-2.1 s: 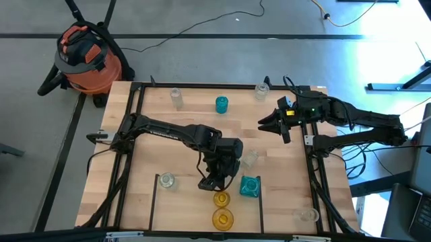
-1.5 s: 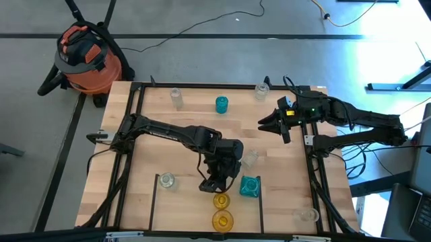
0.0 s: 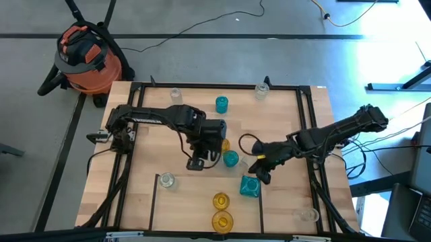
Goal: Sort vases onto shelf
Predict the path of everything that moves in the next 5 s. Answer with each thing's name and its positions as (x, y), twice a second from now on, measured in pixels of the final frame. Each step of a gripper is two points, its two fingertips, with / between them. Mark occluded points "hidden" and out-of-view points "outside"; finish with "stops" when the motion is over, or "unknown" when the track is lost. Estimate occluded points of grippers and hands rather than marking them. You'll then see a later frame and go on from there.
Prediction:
square teal vase: (250, 186) (248, 190) (246, 193) (246, 198) (246, 202) (244, 207) (245, 209) (245, 211) stops
robot's right gripper: (249, 171)/(249, 171) (247, 178)/(247, 178) (245, 185)/(245, 185) (247, 191)/(247, 191) (241, 193)/(241, 193) (240, 197)/(240, 197) (240, 200)/(240, 200) (239, 198)/(239, 198) (236, 191)/(236, 191) (240, 195)/(240, 195) (244, 202)/(244, 202)

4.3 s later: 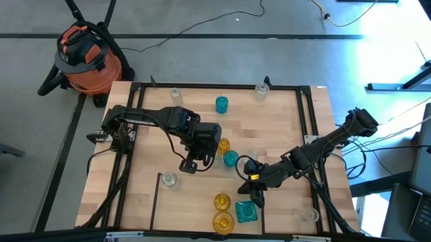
square teal vase: (246, 211) (246, 212) (246, 214) (246, 219) (246, 223) stops
robot's left gripper: (203, 159)/(203, 159) (204, 159)/(204, 159) (204, 159)/(204, 159) (204, 159)/(204, 159) (204, 159)/(204, 159) (195, 129)/(195, 129) (161, 145)/(161, 145) (159, 173)/(159, 173) (163, 171)/(163, 171) (162, 176)/(162, 176) (166, 165)/(166, 165)
robot's right gripper: (239, 192)/(239, 192) (243, 200)/(243, 200) (243, 201)/(243, 201) (242, 207)/(242, 207) (245, 211)/(245, 211) (241, 197)/(241, 197) (245, 161)/(245, 161) (243, 159)/(243, 159) (243, 160)/(243, 160) (243, 161)/(243, 161) (240, 150)/(242, 148)

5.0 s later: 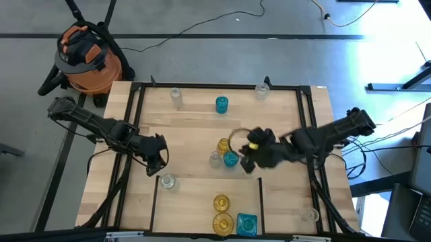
amber bottle vase: (224, 147) (224, 147) (224, 147) (222, 152) (220, 145) (222, 163) (224, 179) (226, 185) stops
small clear vase: (215, 159) (215, 159) (215, 159) (214, 161) (211, 167) stops
robot's left gripper: (166, 165)/(166, 165) (171, 149)/(171, 149) (172, 146)/(172, 146) stops
robot's right gripper: (240, 150)/(242, 148) (230, 130)/(236, 124) (227, 136)/(230, 133) (225, 148)/(227, 144) (226, 138)/(226, 138) (227, 150)/(227, 150) (232, 172)/(232, 172) (234, 179)/(234, 179) (231, 178)/(230, 176) stops

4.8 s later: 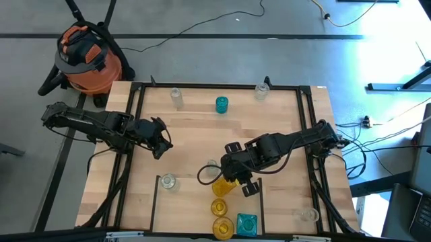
robot's right gripper: (233, 176)/(232, 173) (232, 175)/(232, 174) (234, 169)/(234, 169) (238, 176)/(238, 176) (235, 172)/(235, 172) (234, 174)/(234, 174) (234, 175)/(234, 175) (234, 174)/(235, 174) (230, 176)/(232, 174) (224, 185)/(226, 183) (222, 183)/(224, 181)

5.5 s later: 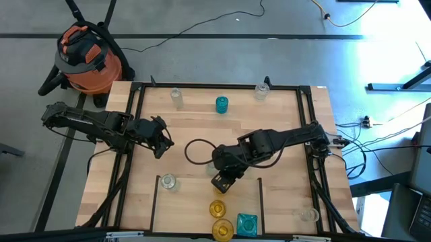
robot's left gripper: (174, 144)/(174, 144) (174, 144)/(174, 144) (171, 139)/(171, 139) (173, 151)/(173, 151) (181, 201)/(181, 201) (175, 205)/(175, 205) (167, 213)/(167, 213) stops
robot's right gripper: (222, 181)/(224, 179) (223, 178)/(226, 175) (265, 170)/(268, 167) outside outside outside outside outside (221, 241)/(221, 241) stops

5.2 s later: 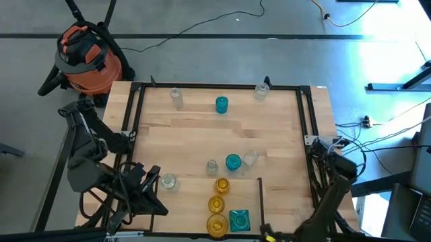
tall clear ribbed vase: (176, 98) (176, 98) (176, 98) (176, 98) (176, 98) (176, 98) (168, 106) (162, 125) (156, 165) (155, 202) (158, 210)
robot's left gripper: (168, 213)/(168, 213) (188, 146)/(188, 146) (168, 89)/(170, 92) (170, 86)/(173, 89) (170, 87)/(173, 90) (173, 91)/(174, 93) (169, 96)/(169, 97) (156, 125)/(156, 126) (136, 155)/(135, 156) (146, 199)/(145, 200) (155, 201)/(154, 202)
robot's right gripper: outside (257, 222)/(257, 222) (258, 138)/(264, 132) (231, 104)/(238, 100) (227, 94)/(234, 90) (227, 95)/(233, 91) (222, 107)/(228, 102) (221, 114)/(225, 107) (220, 119)/(223, 112) (220, 125)/(222, 117) (220, 130)/(222, 122)

